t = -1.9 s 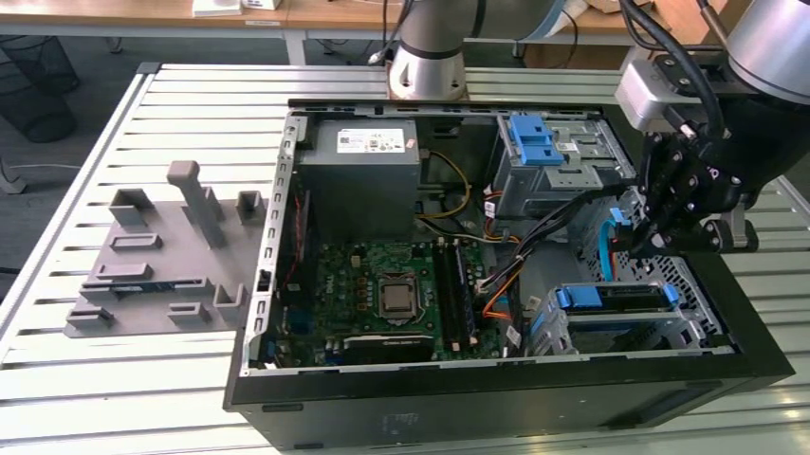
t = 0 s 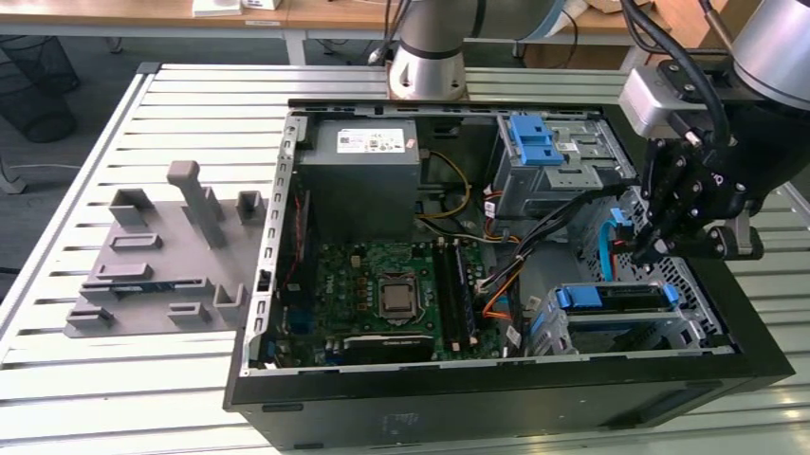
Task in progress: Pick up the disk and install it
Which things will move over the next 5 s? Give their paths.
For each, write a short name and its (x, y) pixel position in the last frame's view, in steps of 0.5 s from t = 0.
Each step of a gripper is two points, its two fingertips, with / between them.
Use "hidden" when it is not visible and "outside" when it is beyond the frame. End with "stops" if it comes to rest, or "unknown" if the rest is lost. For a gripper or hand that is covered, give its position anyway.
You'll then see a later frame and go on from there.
gripper: (644, 250)/(647, 256) (643, 252)/(645, 258) (641, 255)/(644, 260) (643, 260)/(646, 266) (641, 263)/(644, 268) (642, 265)/(645, 271) (642, 270)/(645, 276) stops

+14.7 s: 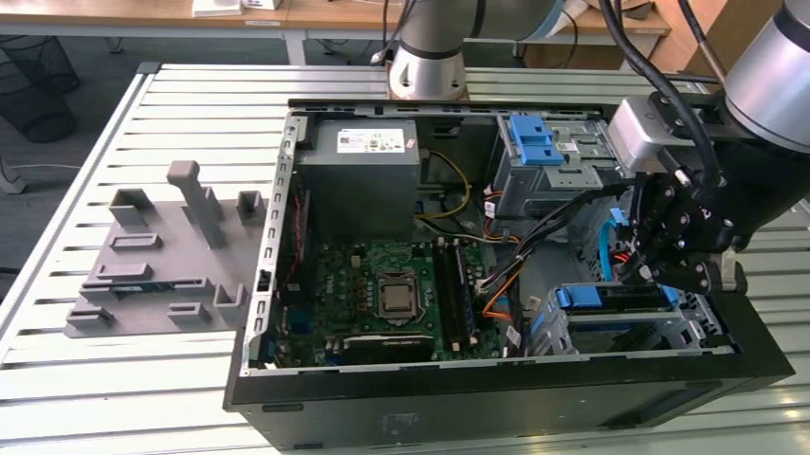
gripper: (631, 279)/(631, 279) (627, 279)/(627, 280) (623, 279)/(624, 280) (625, 278)/(625, 278) (629, 272)/(629, 272) (633, 263)/(633, 264) (635, 255)/(635, 255) (634, 246)/(635, 247) (635, 237)/(635, 237) (630, 231)/(631, 231) (628, 225)/(628, 226)

